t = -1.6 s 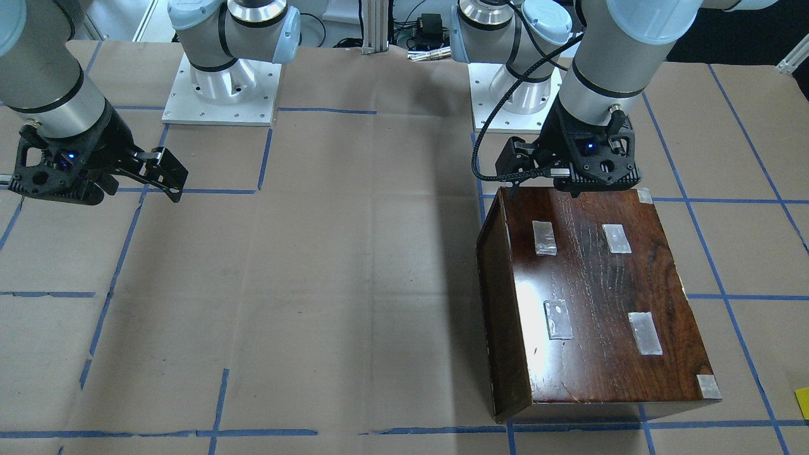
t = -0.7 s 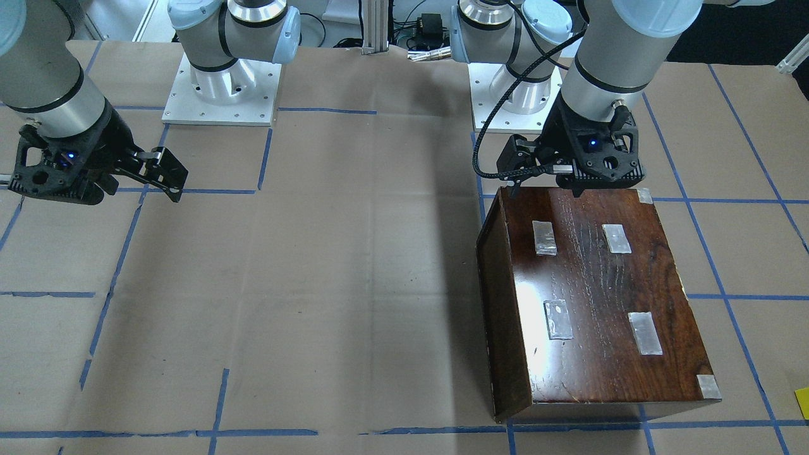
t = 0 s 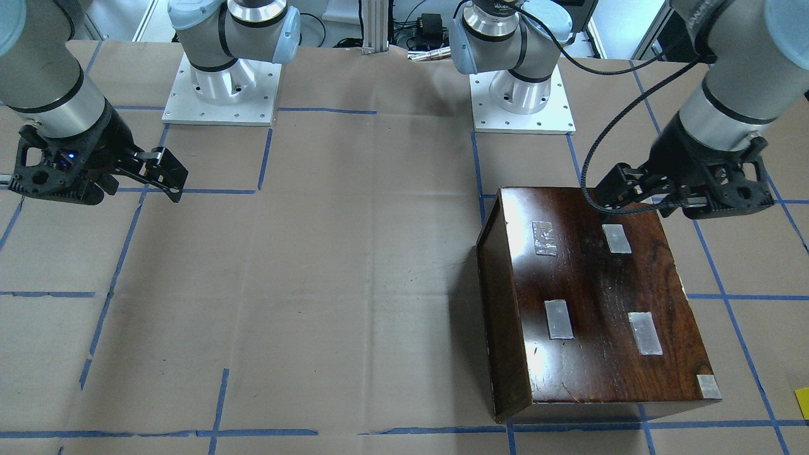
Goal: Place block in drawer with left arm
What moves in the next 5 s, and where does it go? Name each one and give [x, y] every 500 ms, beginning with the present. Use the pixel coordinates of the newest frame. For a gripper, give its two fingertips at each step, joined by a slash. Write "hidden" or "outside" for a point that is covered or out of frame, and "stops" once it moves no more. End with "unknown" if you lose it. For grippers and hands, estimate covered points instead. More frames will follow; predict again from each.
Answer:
light wooden drawer with dark front: hidden hidden hidden hidden hidden hidden hidden [619, 301] [638, 300] [660, 300] [675, 300]
robot's left gripper: [658, 213]/[603, 217] [728, 225]/[679, 225] [756, 238]/[718, 233] [734, 248]/[700, 243] [716, 269]/[682, 263] [705, 286]/[671, 280] [701, 297]/[666, 290] [713, 297]/[677, 292] [739, 292]/[701, 289] [758, 286]/[720, 283] [775, 282]/[735, 279]

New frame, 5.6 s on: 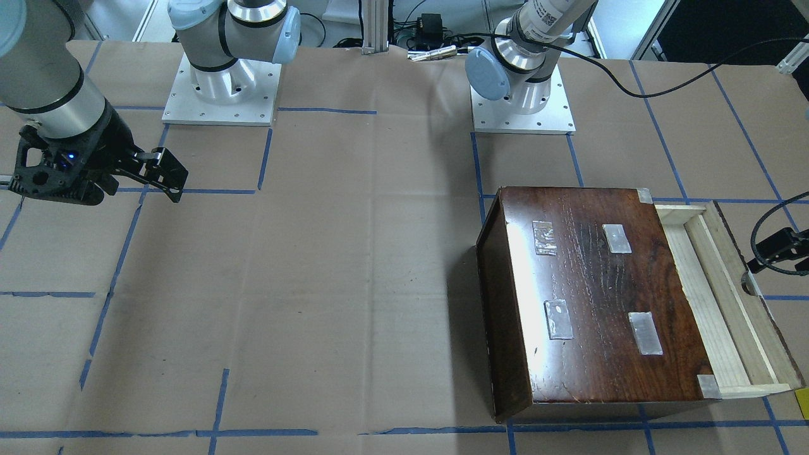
robot's left gripper: [794, 273]/[751, 271] outside/[780, 276] outside outside outside outside outside/[801, 408] outside/[804, 405] outside outside outside

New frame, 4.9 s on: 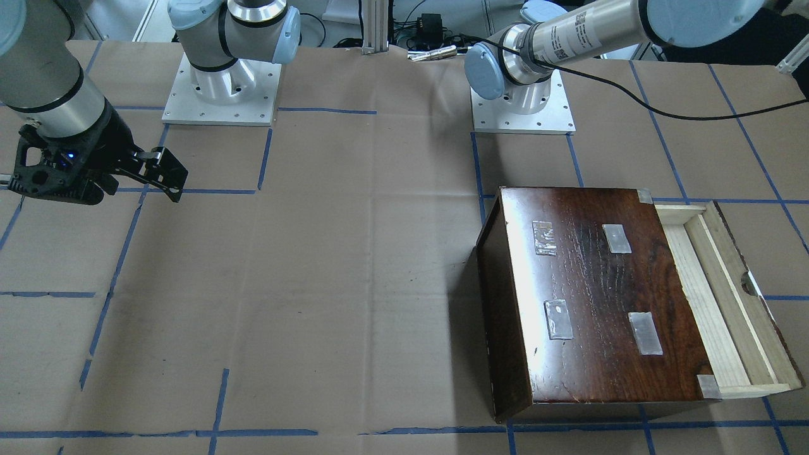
yellow block: hidden [789, 258] [743, 259] [711, 261] [704, 267] [698, 273] stops
robot's left gripper: outside outside/[786, 260] [737, 256]/[709, 257] [707, 263]/[680, 265] [708, 272]/[681, 273] [723, 272]/[678, 273] [745, 261]/[694, 263] [727, 228]/[675, 232] [642, 210]/[587, 214] [576, 192]/[520, 197] [557, 175]/[501, 175]

